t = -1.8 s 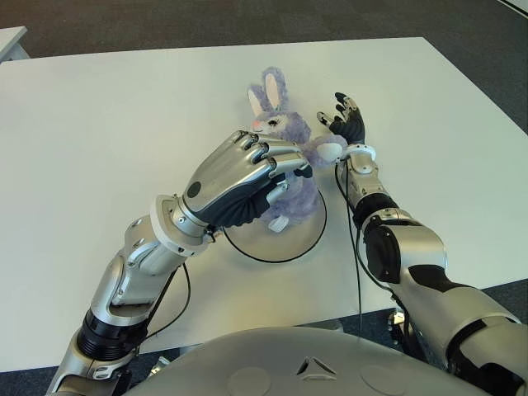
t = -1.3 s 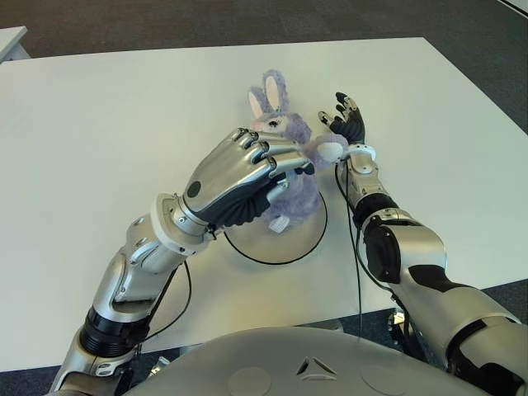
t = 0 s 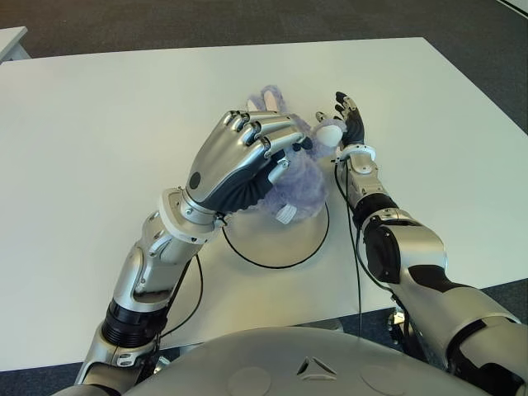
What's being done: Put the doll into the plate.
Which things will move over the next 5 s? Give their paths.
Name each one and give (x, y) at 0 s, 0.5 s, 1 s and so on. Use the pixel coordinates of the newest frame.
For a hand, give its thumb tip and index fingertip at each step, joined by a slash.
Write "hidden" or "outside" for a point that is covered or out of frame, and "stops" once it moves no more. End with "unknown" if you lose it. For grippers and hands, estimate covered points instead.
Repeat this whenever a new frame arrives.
purple plush rabbit doll: (280, 160) (281, 159) (281, 159) (281, 162) (281, 166) (281, 168) (282, 170) (283, 171) (281, 169) stops
left robot hand: (286, 157)/(309, 148) (286, 155)/(310, 144) (284, 154)/(309, 144) (281, 160)/(306, 151) (277, 168)/(303, 159) (274, 172)/(300, 163) (273, 175)/(298, 167) (274, 177)/(300, 169) (272, 166)/(297, 161) (270, 153)/(294, 146) (272, 148)/(293, 132)

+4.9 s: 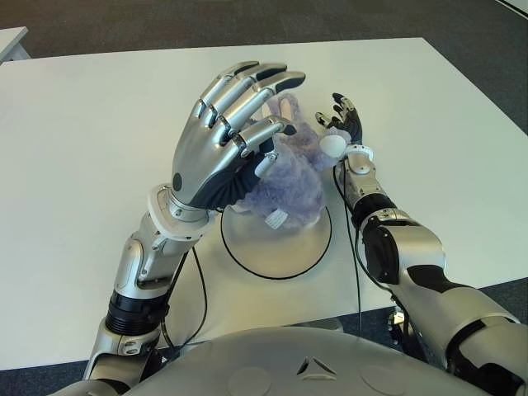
left robot hand: (273, 148)/(294, 133) (267, 148)/(287, 131) (255, 146)/(279, 130) (165, 127)/(183, 109) (69, 108)/(80, 88) (0, 128)/(0, 102) (0, 125)/(0, 101) (0, 125)/(0, 101) (0, 125)/(0, 100) (18, 116)/(15, 86) (71, 89)/(58, 49)

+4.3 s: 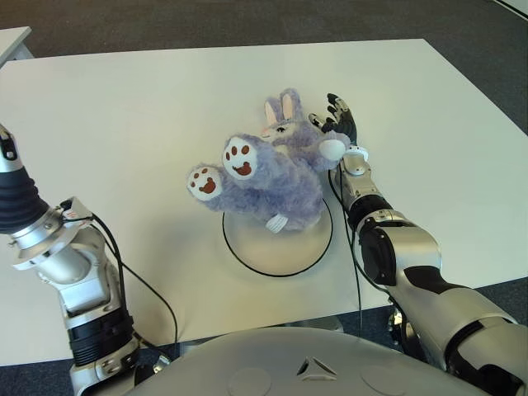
left robot hand: (0, 125)/(0, 99) (53, 98)/(43, 61) (107, 71)/(87, 23) (144, 59)/(119, 9) (157, 69)/(133, 29) (171, 78)/(148, 49) (176, 86)/(155, 66) (169, 91)/(151, 78) (177, 97)/(160, 85) (196, 102)/(179, 89) (200, 104)/(184, 90)

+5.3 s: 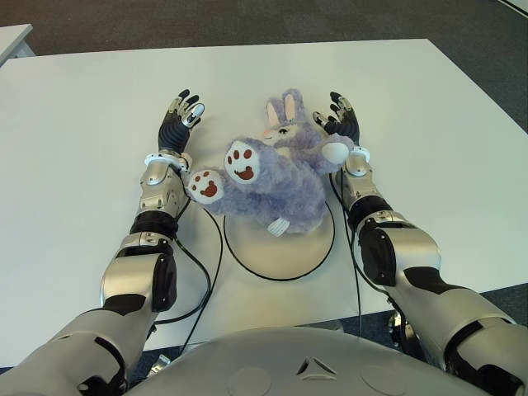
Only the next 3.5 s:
left robot hand: (202, 105)/(186, 91) (200, 104)/(184, 91) (196, 103)/(181, 91) (194, 103)/(180, 91) (191, 102)/(176, 90) (188, 101)/(173, 89) stops

